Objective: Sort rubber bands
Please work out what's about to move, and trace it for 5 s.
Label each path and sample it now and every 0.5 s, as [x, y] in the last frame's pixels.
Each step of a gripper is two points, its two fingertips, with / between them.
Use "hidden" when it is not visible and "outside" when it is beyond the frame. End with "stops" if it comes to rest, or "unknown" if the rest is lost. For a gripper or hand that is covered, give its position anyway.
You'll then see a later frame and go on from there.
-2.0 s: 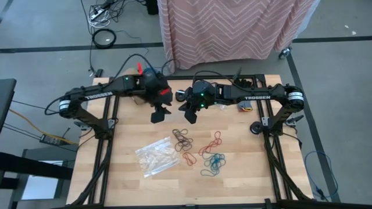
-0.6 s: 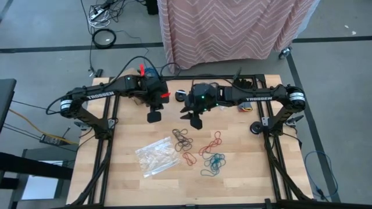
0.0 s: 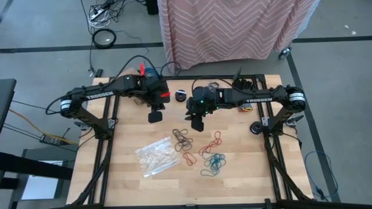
small clear plastic bag: [176, 106] [181, 109] [185, 110] [179, 106] [177, 102] [181, 101] [187, 108] [187, 112] stops
robot's left gripper: [164, 109]/[164, 109] [171, 108]/[171, 108] [177, 112]/[177, 112] [167, 109]/[167, 109] [162, 101]/[162, 101] [170, 102]/[170, 102] [178, 107]/[178, 107] [175, 109]/[175, 109] stops
robot's right gripper: [186, 119]/[186, 115] [183, 115]/[183, 115] [183, 113]/[183, 113] [189, 123]/[189, 118] [201, 133]/[203, 129] [217, 128]/[218, 126] [219, 129]/[221, 127] [221, 135]/[223, 133] [219, 135]/[219, 135] [211, 116]/[211, 116] [219, 128]/[220, 127]

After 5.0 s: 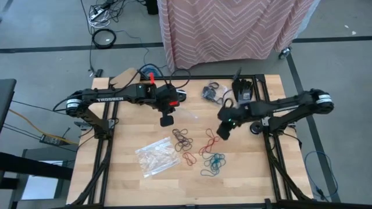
small clear plastic bag: [187, 113] [184, 114] [183, 115] [182, 115] [181, 116] [181, 116] [181, 116] [185, 116] [189, 117] [193, 117] [194, 118]
red rubber band: [212, 137] [212, 137] [212, 137] [213, 137] [213, 138] hidden hidden hidden hidden [190, 103] [189, 109]
red rubber band: [206, 149] [206, 149] [206, 149] [206, 149] [206, 149] [206, 149] [205, 148] [203, 137] [200, 125] [198, 114] [198, 115]
robot's left gripper: [174, 111]/[174, 111] [172, 111]/[172, 111] [170, 112]/[170, 112] [170, 112]/[170, 112] [169, 113]/[169, 113] [169, 113]/[169, 113] [169, 113]/[169, 113] [174, 111]/[174, 111] [177, 111]/[177, 111] [182, 117]/[182, 117] [185, 117]/[185, 117]
robot's right gripper: [219, 128]/[220, 127] [211, 136]/[215, 132] [214, 132]/[214, 132] [208, 119]/[208, 119] [212, 143]/[212, 141] [210, 145]/[212, 138] [212, 139]/[212, 138] [203, 127]/[203, 127] [196, 106]/[196, 106] [195, 96]/[195, 96] [195, 101]/[195, 101]

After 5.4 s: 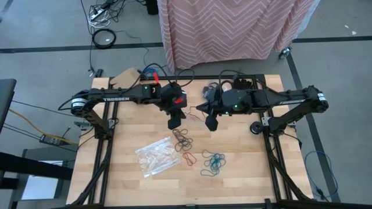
small clear plastic bag: [194, 119] [194, 119] [194, 119] [178, 110] [173, 102] stops
red rubber band: [189, 113] [190, 117] [189, 117] [173, 110] [168, 103] stops
red rubber band: [198, 115] [196, 119] [196, 119] [194, 121] stops
robot's left gripper: [185, 118]/[185, 118] [185, 118]/[185, 118] [185, 118]/[185, 118] [165, 107]/[165, 107] [158, 101]/[158, 101] [158, 100]/[158, 100] [158, 99]/[158, 99] [164, 99]/[164, 99] stops
robot's right gripper: [197, 108]/[197, 108] [197, 114]/[197, 114] [194, 117]/[195, 114] [203, 111]/[204, 109] [204, 120]/[205, 118] [202, 127]/[202, 126] [203, 128]/[203, 128] [208, 112]/[208, 112] [205, 129]/[206, 126] [204, 132]/[205, 128] [203, 130]/[203, 130]

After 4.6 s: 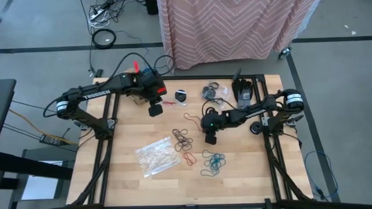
small clear plastic bag: [174, 101] [174, 101] [175, 101] [172, 101] [171, 102] [173, 100] [176, 99] [183, 106] [192, 119] [196, 120] [199, 120]
red rubber band: [169, 103] [170, 103] [171, 103] [167, 103] [166, 103] [168, 101] [171, 101] [177, 107] [185, 120] hidden hidden
red rubber band: [195, 122] [194, 122] [193, 122] [193, 122] [193, 122] [194, 125] [199, 114] [194, 114] [200, 109] stops
robot's left gripper: [161, 101]/[161, 101] [162, 100]/[162, 100] [165, 100]/[165, 100] [159, 101]/[159, 101] [158, 101]/[158, 101] [160, 99]/[160, 99] [163, 98]/[163, 98] [170, 103]/[170, 103] [180, 116]/[180, 116] [185, 118]/[185, 118] [186, 118]/[186, 118]
robot's right gripper: [204, 132]/[205, 128] [201, 129]/[201, 129] [198, 116]/[198, 116] [199, 137]/[199, 133] [199, 133]/[199, 133] [194, 132]/[194, 132] [199, 110]/[199, 110] [199, 102]/[199, 102] stops

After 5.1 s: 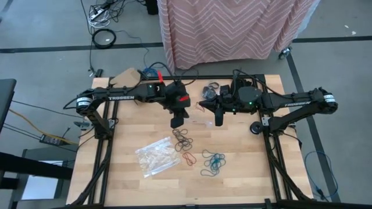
small clear plastic bag: [200, 120] [203, 118] [199, 120] [199, 120] [199, 120] [199, 120] [199, 120] [191, 114] [183, 108] [179, 108] [177, 111]
red rubber band: hidden [198, 118] [194, 121] [194, 121] [194, 121] [195, 121] [196, 121] [187, 115] [177, 109] [174, 109] [174, 112]
red rubber band: [200, 107] [198, 107] [198, 109] [197, 109] [197, 110] [197, 114] [196, 117] [189, 112] [181, 108] [177, 108] [176, 111]
robot's left gripper: [188, 117]/[188, 117] [190, 114]/[190, 114] [186, 117]/[186, 117] [186, 117]/[186, 117] [186, 117]/[186, 117] [187, 116]/[187, 116] [188, 117]/[188, 117] [183, 119]/[183, 119] [171, 106]/[171, 106] [165, 110]/[165, 110] [164, 111]/[164, 111]
robot's right gripper: [200, 103]/[200, 103] [199, 102]/[199, 102] [199, 103]/[199, 103] [199, 103]/[199, 103] [199, 105]/[199, 105] [200, 109]/[200, 109] [195, 114]/[195, 114] [193, 123]/[194, 122] [206, 127]/[207, 125] [199, 151]/[199, 148] [191, 159]/[192, 156]

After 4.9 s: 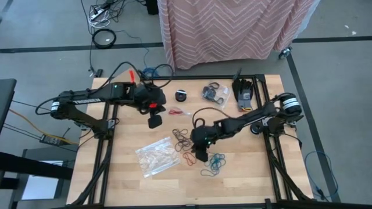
small clear plastic bag: [178, 111] [173, 110] [173, 106] [175, 110] [174, 111] [173, 113] [173, 113] [173, 113] [173, 113] [173, 115] [172, 117]
red rubber band: [174, 113] [170, 111] [169, 107] [171, 111] [170, 113] [170, 114] [170, 114] [170, 114] [170, 115] stops
red rubber band: [177, 111] [172, 110] [171, 107] [173, 110] [172, 112] [171, 113] [172, 113] [172, 113] [172, 114] [171, 116] [171, 117]
robot's left gripper: [165, 110]/[165, 110] [159, 108]/[159, 108] [157, 105]/[157, 106] [161, 109]/[161, 109] [160, 110]/[160, 111] [159, 111]/[159, 112] [159, 111]/[160, 112] [160, 111]/[160, 111] [159, 111]/[159, 111] [159, 113]/[159, 114] [158, 115]/[158, 115]
robot's right gripper: [192, 153]/[192, 150] [193, 167]/[193, 164] [193, 162]/[193, 162] [196, 149]/[196, 149] [190, 166]/[190, 163] [193, 166]/[193, 163] [194, 160]/[194, 160] [195, 154]/[195, 154] [194, 153]/[194, 153] [198, 157]/[198, 152] [193, 162]/[193, 158]

